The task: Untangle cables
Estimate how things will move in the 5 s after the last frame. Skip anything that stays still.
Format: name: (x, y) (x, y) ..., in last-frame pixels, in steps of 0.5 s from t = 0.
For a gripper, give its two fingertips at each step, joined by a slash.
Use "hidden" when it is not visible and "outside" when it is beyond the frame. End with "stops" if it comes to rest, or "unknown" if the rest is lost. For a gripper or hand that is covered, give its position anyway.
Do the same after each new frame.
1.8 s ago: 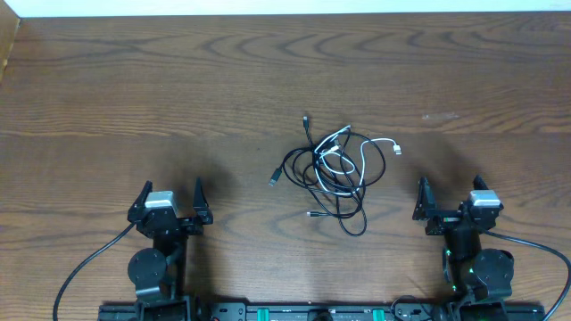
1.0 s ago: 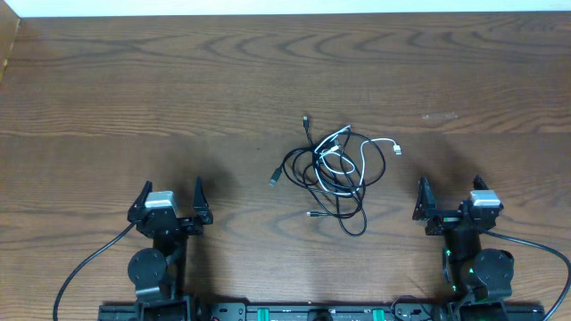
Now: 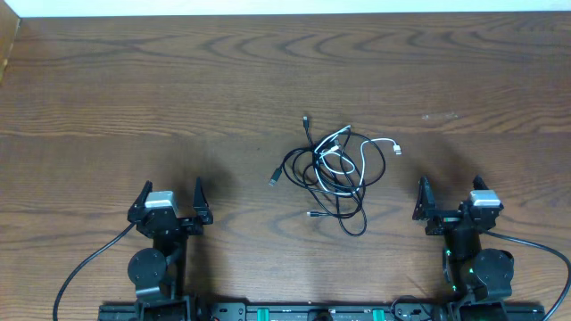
robot's left gripper: (153, 183)/(198, 180) (153, 183)/(198, 180) (153, 183)/(198, 180) (153, 183)/(198, 180) (162, 180)/(206, 180) (179, 155)/(221, 158) (198, 143)/(241, 151) (211, 146)/(253, 156) (241, 165)/(279, 186) (267, 173)/(301, 196) (291, 185)/(330, 197)

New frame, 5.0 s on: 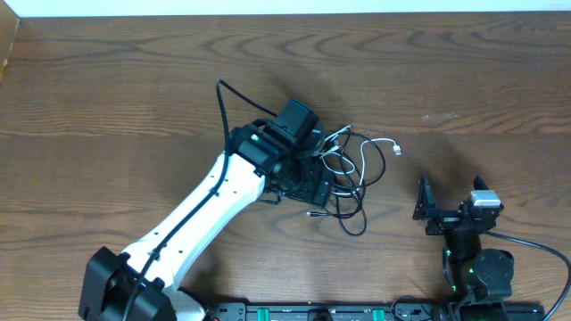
tangled black and white cables: (337, 172) (337, 172) (337, 172) (337, 172) (337, 172) (337, 172) (337, 172) (337, 172) (335, 172) (322, 170) (308, 168)
robot's left gripper: (291, 185)/(330, 197) (285, 189)/(326, 179) (284, 190)/(323, 172) (285, 204)/(320, 182) (290, 200)/(324, 177) (292, 202)/(325, 178) (295, 202)/(322, 184) (304, 202)/(330, 185) (311, 200)/(321, 193) (316, 197)/(317, 196) (309, 166)/(310, 165)

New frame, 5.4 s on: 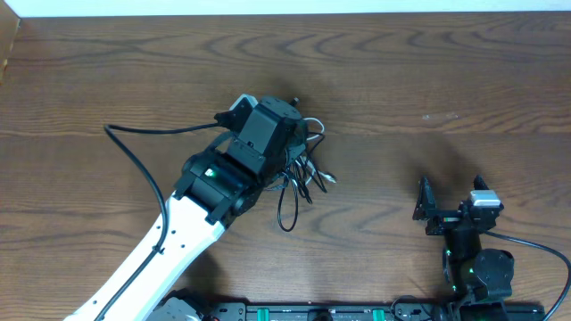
tangled black and white cables: (298, 166) (303, 162) (307, 155) (326, 165) (339, 187) (334, 192) (333, 190) (332, 191) (329, 191) stops
robot's left gripper: (291, 139)/(293, 138) (297, 127)/(298, 126) (303, 114)/(304, 113) (339, 129)/(341, 128) (329, 144)/(331, 145) (322, 143)/(325, 145) (332, 157)/(346, 164) (328, 153)/(347, 163) (316, 140)/(345, 151) (311, 137)/(344, 148) (312, 136)/(345, 147)
robot's right gripper: (424, 178)/(474, 178) (400, 185)/(445, 168) (368, 174)/(401, 146) (362, 151)/(387, 131) (364, 149)/(389, 129) (372, 144)/(375, 141) (365, 152)/(390, 136) (368, 181)/(398, 174) (377, 191)/(393, 186) (374, 189)/(409, 178) (361, 192)/(393, 177)

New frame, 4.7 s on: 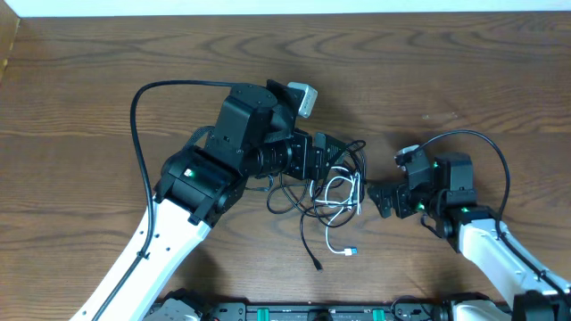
tangled black and white cables: (327, 191) (326, 191) (319, 196) (321, 198) (327, 182) (327, 169) (325, 174) (328, 177) (327, 177) (322, 173) (317, 168)
robot's left gripper: (312, 136)/(345, 147) (312, 136)/(345, 147) (312, 135)/(345, 147) (312, 135)/(345, 147) (312, 135)/(345, 146) (309, 132)/(343, 142) (281, 129)/(321, 144) (292, 134)/(331, 154) (309, 143)/(341, 166) (325, 151)/(327, 153) (317, 145)/(319, 146)
robot's right gripper: (370, 191)/(404, 178) (351, 194)/(382, 176) (346, 192)/(369, 178) (351, 183)/(351, 183) (356, 153)/(356, 153) (348, 137)/(348, 137) (341, 147)/(341, 147) (342, 143)/(342, 143) (342, 142)/(342, 142) (343, 142)/(343, 142) (332, 162)/(359, 118)

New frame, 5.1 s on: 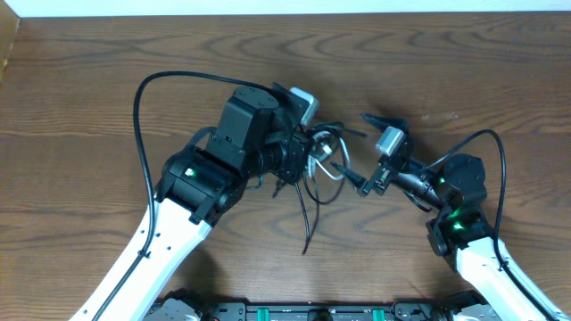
tangled black and white cables: (316, 167) (300, 163) (309, 170) (317, 173) (322, 171) (319, 178) (312, 188) (311, 187) (316, 174) (329, 172) (333, 170)
robot's left gripper: (310, 139)/(312, 141) (291, 137)/(293, 138) (308, 146)/(309, 147) (313, 148)/(315, 150) (320, 145)/(322, 146) (318, 151)/(320, 153) (311, 169)/(312, 170) (318, 157)/(319, 159) (320, 148)/(321, 150) (339, 155)/(339, 157) (342, 150)/(342, 152)
robot's right gripper: (333, 161)/(361, 118) (356, 141)/(392, 104) (354, 157)/(367, 131) (353, 163)/(357, 152) (348, 169)/(350, 161) (357, 149)/(360, 143) (359, 148)/(363, 142) (359, 151)/(362, 144) (353, 157)/(355, 149) (352, 159)/(355, 152) (354, 153)/(354, 153)

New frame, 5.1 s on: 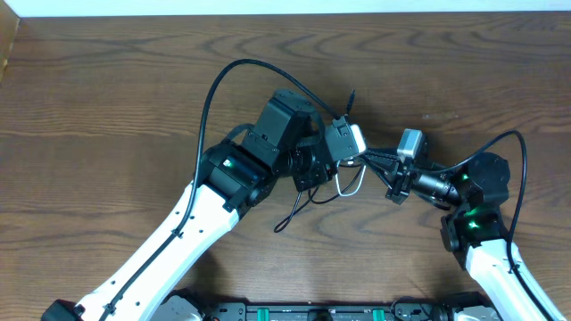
tangled black and white cables: (333, 169) (358, 159) (370, 158) (375, 155) (378, 155) (382, 158) (379, 167) (379, 175) (379, 183) (378, 185) (373, 181)
robot's left gripper: (342, 150)/(342, 152) (327, 127)/(343, 174) (330, 105)/(349, 153) (326, 89)/(351, 135) (286, 70)/(323, 106) (327, 90)/(355, 134) (351, 109)/(365, 160) (355, 135)/(361, 171) (374, 157)/(377, 181) (376, 168)/(377, 170) (369, 156)/(369, 158)
robot's right gripper: (354, 153)/(354, 153) (364, 144)/(364, 144) (377, 140)/(377, 140) (383, 141)/(383, 141) (384, 144)/(384, 144) (386, 148)/(386, 148) (390, 159)/(390, 159) (389, 169)/(389, 169) (386, 171)/(386, 171) (387, 168)/(387, 168) (394, 164)/(394, 164)

